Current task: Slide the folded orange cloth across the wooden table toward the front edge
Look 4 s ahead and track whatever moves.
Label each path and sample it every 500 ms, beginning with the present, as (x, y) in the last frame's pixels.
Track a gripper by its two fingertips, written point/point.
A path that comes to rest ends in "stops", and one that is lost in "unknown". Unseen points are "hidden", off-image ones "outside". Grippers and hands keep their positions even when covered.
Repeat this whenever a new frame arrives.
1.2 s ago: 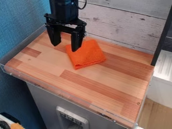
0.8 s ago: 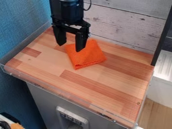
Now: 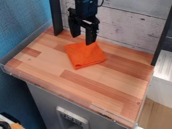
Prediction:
folded orange cloth: (85, 54) (85, 54) (85, 54) (85, 54) (85, 54) (88, 57) (91, 61) (93, 66) (93, 73)
black robot gripper: (76, 36)/(89, 44) (79, 34)/(90, 42) (80, 40)/(86, 43) (81, 48)/(84, 49) (80, 54)/(83, 56) (85, 59)/(88, 60) (89, 64)/(92, 65) (93, 69)/(95, 70) (94, 74)/(97, 75)

